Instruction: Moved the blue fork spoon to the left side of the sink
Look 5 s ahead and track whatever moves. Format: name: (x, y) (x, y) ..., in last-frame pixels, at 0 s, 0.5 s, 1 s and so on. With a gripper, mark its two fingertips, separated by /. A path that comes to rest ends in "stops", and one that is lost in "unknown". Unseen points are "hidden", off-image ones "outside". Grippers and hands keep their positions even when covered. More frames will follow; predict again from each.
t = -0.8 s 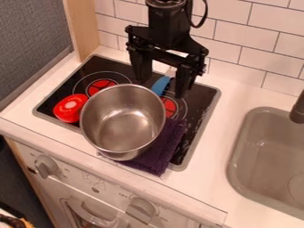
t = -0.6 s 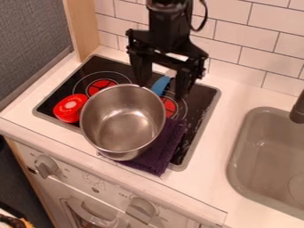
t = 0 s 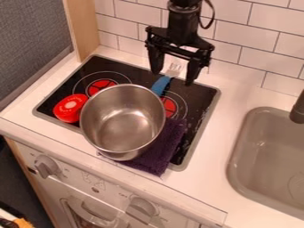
blue-handled fork: (163, 83) (163, 83) (163, 83) (164, 84) (145, 70) (116, 58) (82, 66) (75, 80) (77, 83) stops
black robot gripper: (156, 73)/(189, 85) (137, 77)/(168, 88) (142, 88)/(172, 98) (150, 95)/(169, 100) (133, 80)/(147, 84) (105, 65)/(120, 69) (69, 71)/(84, 75) (58, 87)/(76, 92) (57, 92)/(83, 98) (60, 82)/(88, 89) (63, 72)/(93, 80)

